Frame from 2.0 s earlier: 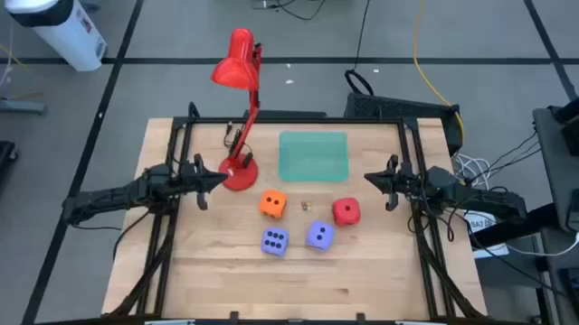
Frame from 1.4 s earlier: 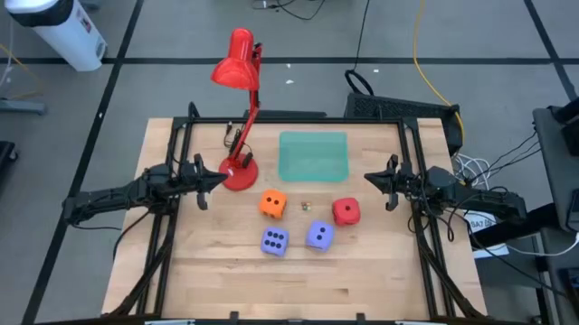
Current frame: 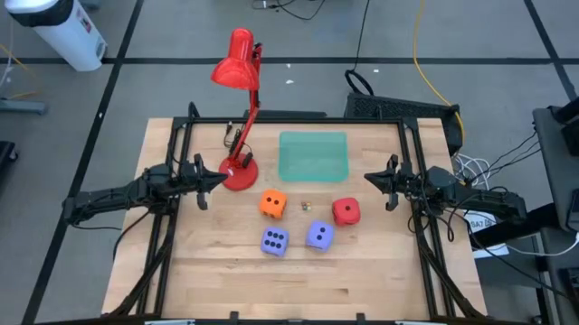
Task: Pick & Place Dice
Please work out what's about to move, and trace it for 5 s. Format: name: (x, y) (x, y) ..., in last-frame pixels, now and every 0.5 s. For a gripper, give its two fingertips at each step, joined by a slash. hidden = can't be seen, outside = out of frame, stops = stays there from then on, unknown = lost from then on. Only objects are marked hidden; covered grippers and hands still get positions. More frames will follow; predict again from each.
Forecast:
robot's right gripper: (362, 179)/(362, 179) (362, 179)/(362, 179) (362, 179)/(362, 179) (362, 179)/(362, 179) (362, 179)/(362, 179) (363, 178)/(363, 178) (361, 169)/(363, 163) (350, 190)/(350, 173) (350, 215)/(347, 191) (349, 221)/(346, 197) (348, 222)/(345, 198)

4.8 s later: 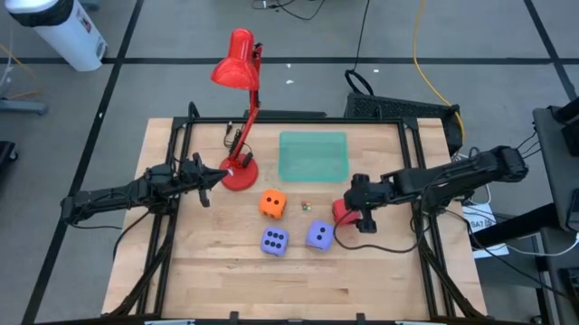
red die: (346, 211) (346, 211) (346, 211) (346, 211) (340, 200) (335, 190) (333, 173) (331, 156) (325, 150) (330, 154) (330, 154)
robot's right gripper: (348, 221)/(346, 198) (348, 222)/(344, 198) (348, 223)/(344, 200) (351, 226)/(347, 204) (348, 220)/(346, 200) (334, 195)/(335, 173) (328, 162)/(332, 143) (326, 163)/(330, 143) (332, 164)/(337, 143) (331, 152)/(337, 134) (351, 151)/(351, 150)

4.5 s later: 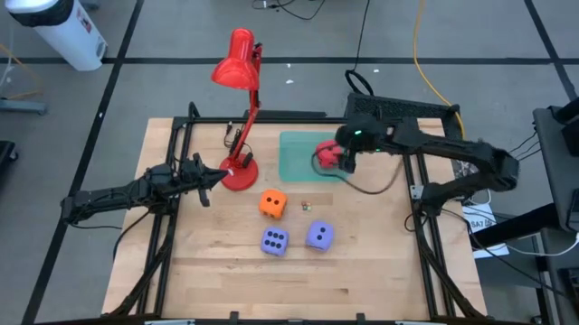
robot's right gripper: (331, 152)/(337, 134) (351, 151)/(351, 150) (352, 169)/(352, 169) (352, 171)/(352, 170) (353, 178)/(353, 176) (343, 183)/(343, 182) (334, 207)/(333, 195) (327, 239)/(322, 212) (327, 233)/(321, 207) (331, 242)/(313, 222) (332, 239)/(311, 224)

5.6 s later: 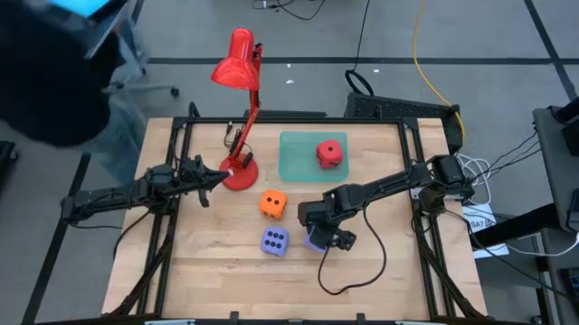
purple die: (318, 238) (317, 240) (318, 241) (322, 243) (322, 245) (324, 245) (323, 246) (325, 244) (326, 245) (325, 248) (325, 237)
robot's right gripper: (330, 244)/(309, 230) (331, 245)/(312, 230) (325, 247)/(310, 228) (322, 258)/(308, 239) (319, 252)/(308, 228) (327, 251)/(320, 226) (328, 253)/(319, 229) (321, 249)/(316, 223) (325, 255)/(322, 229) (326, 255)/(324, 230) (324, 247)/(324, 222)

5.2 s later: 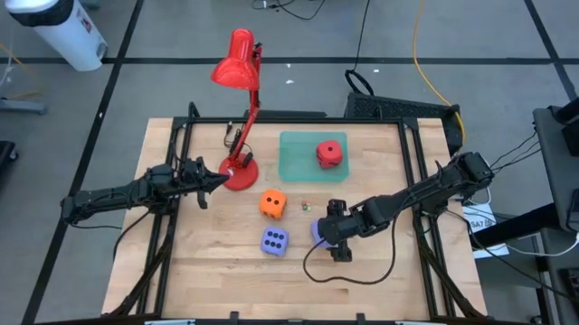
robot's right gripper: (325, 248)/(324, 222) (326, 243)/(322, 217) (326, 243)/(322, 218) (323, 251)/(317, 226) (328, 249)/(318, 225) (330, 250)/(319, 228) (334, 254)/(323, 232) (331, 257)/(320, 234) (330, 261)/(316, 239) (334, 252)/(321, 230) (330, 256)/(320, 233)

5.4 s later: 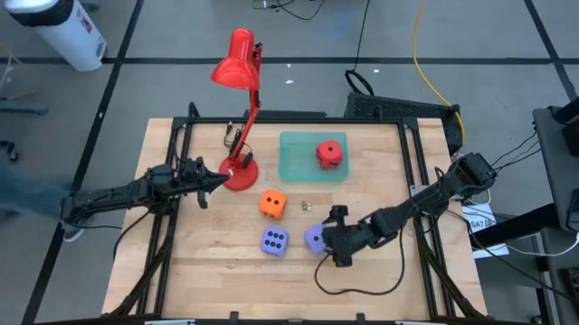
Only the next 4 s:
purple die: (319, 238) (319, 238) (318, 238) (318, 238) (318, 238) (318, 238) (319, 239) (316, 241) (310, 190)
robot's right gripper: (324, 250)/(323, 225) (322, 250)/(323, 225) (320, 251)/(317, 226) (317, 253)/(312, 227) (318, 249)/(313, 223) (324, 250)/(313, 226) (323, 249)/(313, 227) (320, 255)/(312, 233) (303, 201)/(304, 176)

